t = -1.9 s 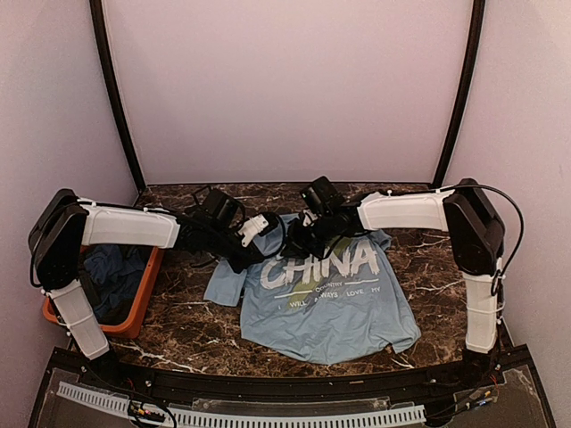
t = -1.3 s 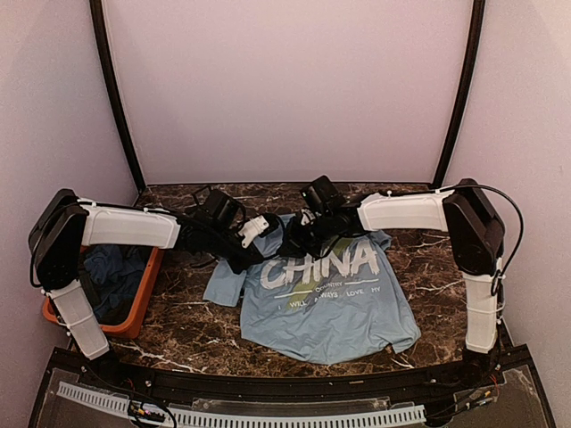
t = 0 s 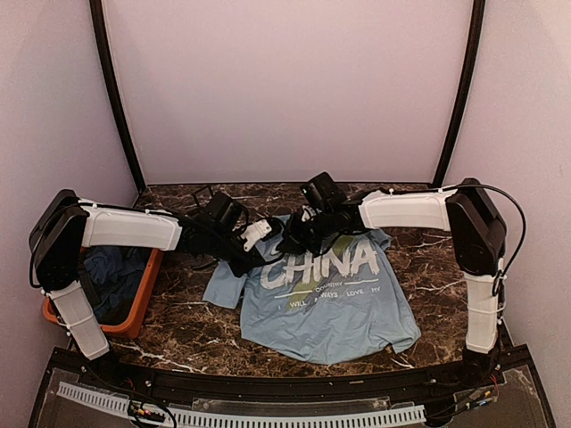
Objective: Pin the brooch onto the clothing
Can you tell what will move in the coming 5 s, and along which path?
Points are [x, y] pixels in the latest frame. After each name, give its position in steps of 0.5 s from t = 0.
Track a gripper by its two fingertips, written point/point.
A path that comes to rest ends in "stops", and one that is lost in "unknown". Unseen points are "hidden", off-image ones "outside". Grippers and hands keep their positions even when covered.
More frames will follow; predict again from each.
robot's right gripper: [279, 249]/[279, 250] [282, 253]/[282, 253] [282, 252]/[283, 252] [279, 253]/[279, 253] [279, 251]/[280, 251] [281, 250]/[281, 251] [276, 257]/[276, 258] [276, 260]/[277, 260] [275, 266]/[276, 266] [277, 270]/[278, 270] [274, 273]/[275, 273]

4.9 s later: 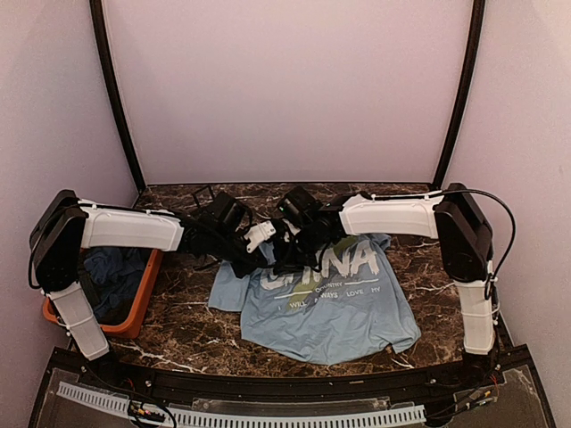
small round white brooch: hidden hidden [270, 278] [272, 279] [280, 272] [284, 273] [282, 278] [281, 280] stops
robot's left gripper: [265, 263]/[265, 264] [264, 261]/[264, 261] [265, 260]/[265, 260] [271, 252]/[278, 267] [256, 241]/[270, 269] [260, 242]/[272, 271] [268, 254]/[275, 278] [270, 257]/[275, 278] [273, 264]/[275, 278] [274, 267]/[276, 281] [276, 271]/[277, 285]
robot's right gripper: [275, 273]/[276, 273] [271, 275]/[272, 275] [271, 279]/[272, 279] [275, 279]/[276, 279] [287, 268]/[287, 268] [288, 272]/[288, 272] [285, 277]/[286, 277] [285, 278]/[285, 278] stops

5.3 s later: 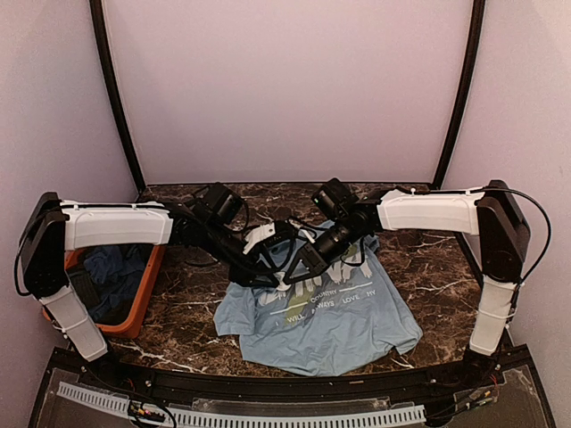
robot's left gripper: [276, 272]/[277, 285] [276, 272]/[277, 285] [275, 272]/[277, 285] [274, 265]/[275, 279] [275, 265]/[276, 282] [276, 265]/[277, 282] [277, 266]/[278, 282] [277, 266]/[279, 281] [278, 265]/[280, 281] [278, 262]/[279, 275] [279, 261]/[279, 273]

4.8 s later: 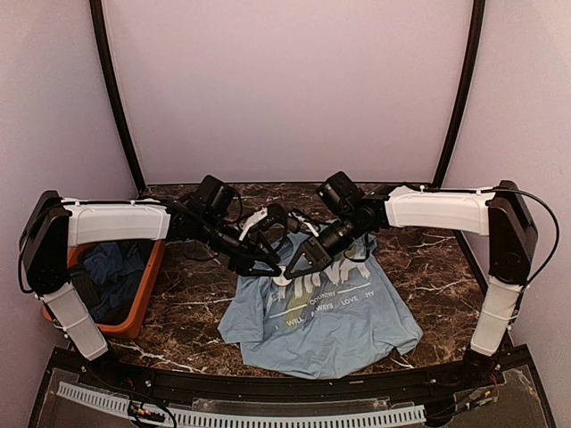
robot's left gripper: [279, 262]/[280, 273] [278, 261]/[279, 273] [278, 261]/[280, 273] [279, 262]/[281, 275] [278, 262]/[281, 275] [277, 257]/[281, 271] [278, 257]/[281, 270] [278, 258]/[281, 271] [277, 257]/[281, 270] [277, 258]/[281, 272] [269, 247]/[276, 265]

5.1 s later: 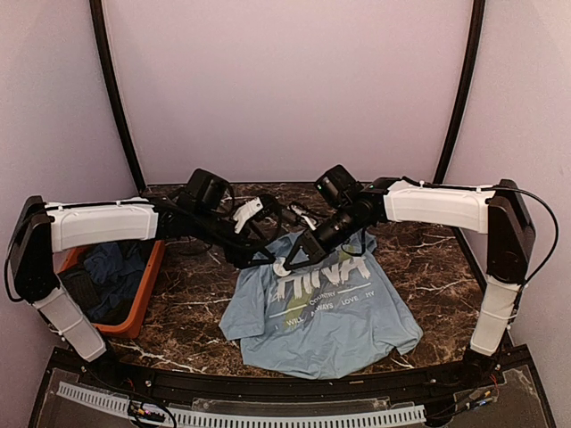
small round white brooch: [282, 268] [283, 271] [285, 274] [285, 277] stops
robot's left gripper: [264, 241]/[273, 259] [269, 241]/[275, 260] [274, 249]/[278, 269] [276, 257]/[279, 275] [279, 257]/[280, 275] [279, 257]/[280, 275] [280, 260]/[281, 278] [281, 264]/[283, 282] [281, 266]/[279, 288] [281, 269]/[279, 287] [282, 269]/[281, 283]
robot's right gripper: [286, 268]/[286, 268] [286, 270]/[287, 270] [287, 273]/[287, 272] [288, 276]/[288, 276] [287, 277]/[288, 277] [287, 277]/[287, 277] [288, 278]/[288, 278] [287, 275]/[287, 275] [288, 276]/[288, 276] [289, 279]/[289, 278] [288, 281]/[288, 281]

